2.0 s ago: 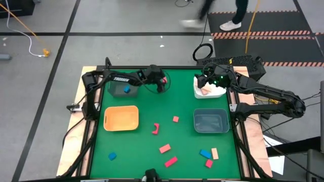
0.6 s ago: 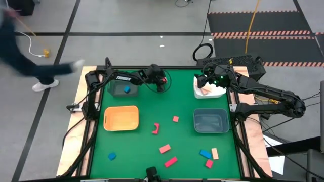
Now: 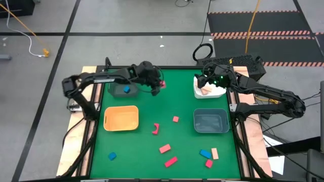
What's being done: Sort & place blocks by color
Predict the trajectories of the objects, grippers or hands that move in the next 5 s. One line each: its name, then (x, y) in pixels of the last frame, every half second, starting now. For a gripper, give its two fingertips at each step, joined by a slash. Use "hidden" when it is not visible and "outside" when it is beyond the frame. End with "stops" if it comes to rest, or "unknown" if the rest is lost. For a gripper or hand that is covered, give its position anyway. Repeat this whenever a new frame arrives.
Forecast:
red cube: (163, 84) (140, 108) (162, 120) (166, 122) (166, 122) hidden hidden hidden (166, 119) hidden hidden
robot's left gripper: (161, 82)/(163, 85) (138, 101)/(140, 104) (130, 112)/(131, 113) (150, 112)/(152, 116) (166, 120)/(167, 128) (166, 118)/(167, 127) (165, 117)/(166, 124) (165, 117)/(166, 121) (163, 115)/(164, 119) (135, 111)/(137, 115) (122, 117)/(125, 121)

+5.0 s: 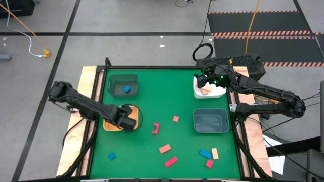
blue cube: (112, 156) (112, 156) (112, 156) (112, 156) hidden hidden hidden hidden (125, 154) (151, 135) (154, 97)
robot's left gripper: (121, 117)/(124, 120) (125, 118)/(130, 121) (125, 124)/(131, 129) (116, 153)/(122, 157) (107, 156)/(115, 161) (107, 152)/(114, 157) (108, 153)/(115, 158) (108, 156)/(113, 159) (124, 162)/(127, 164) (153, 136)/(155, 138) (155, 95)/(157, 97)

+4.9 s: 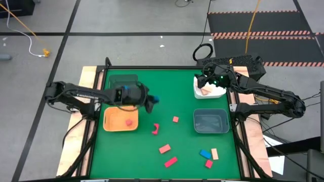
blue cube: (155, 100) (141, 81) (132, 84) hidden hidden (122, 88) hidden hidden (122, 88) stops
robot's left gripper: (156, 99)/(158, 101) (142, 79)/(144, 81) (125, 80)/(129, 82) (121, 84)/(126, 87) (128, 81)/(134, 85) (139, 81)/(143, 86) (145, 84)/(148, 89) (148, 95)/(147, 102) (146, 104)/(145, 111) (146, 107)/(144, 114) (146, 107)/(144, 114)
robot's right gripper: (195, 74)/(201, 71) (195, 74)/(201, 71) (195, 74)/(201, 71) (195, 74)/(201, 71) (195, 74)/(201, 71) (195, 74)/(201, 71) (195, 72)/(200, 69) (193, 67)/(197, 67) (188, 102)/(190, 99) (200, 139)/(201, 135) (201, 145)/(204, 143)

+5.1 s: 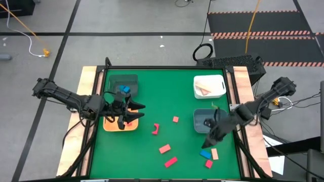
tan wooden block: (215, 154) (215, 154) (215, 154) (215, 154) (215, 154) (216, 156) (217, 158) (217, 158) (218, 158) (217, 159) (215, 162)
robot's right gripper: (203, 148)/(206, 146) (207, 158)/(214, 156) (212, 153)/(220, 150) (210, 150)/(218, 149) (212, 150)/(220, 149) (216, 150)/(216, 150) (215, 153)/(218, 152) (216, 158)/(223, 158) (215, 160)/(223, 160) (214, 159)/(221, 160) (214, 163)/(217, 163)

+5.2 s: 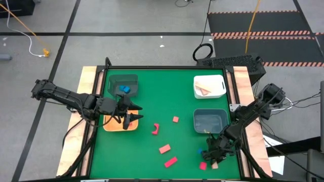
tan wooden block: (214, 163) (200, 138) (205, 100) (213, 87) (209, 90) hidden hidden hidden hidden hidden hidden
robot's left gripper: (143, 109)/(144, 117) (145, 107)/(145, 114) (145, 93)/(146, 99) (145, 92)/(146, 98) (145, 93)/(147, 99) (145, 97)/(147, 103) (148, 103)/(151, 108) (153, 117)/(156, 121) (155, 125)/(159, 130) (154, 129)/(159, 134) (154, 129)/(159, 133)
robot's right gripper: (212, 165)/(216, 164) (196, 138)/(197, 137) (204, 95)/(207, 94) (212, 87)/(215, 86) (207, 88)/(211, 88) (199, 84)/(205, 82) (194, 83)/(199, 79) (189, 89)/(193, 84) (185, 98)/(189, 93) (185, 103)/(188, 97) (185, 103)/(187, 98)

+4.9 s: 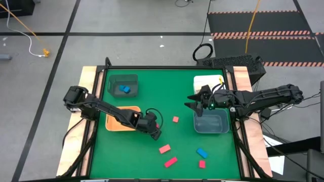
red arch block: (156, 129) hidden hidden hidden hidden hidden hidden hidden (153, 123) (153, 123) hidden
robot's left gripper: (154, 129)/(159, 133) (152, 127)/(157, 132) (153, 128)/(158, 132) (152, 131)/(157, 136) (153, 128)/(159, 133) (153, 128)/(157, 133) (155, 129)/(155, 129) (155, 129)/(156, 131) (153, 121)/(158, 124) (150, 119)/(155, 121) (150, 123)/(155, 125)

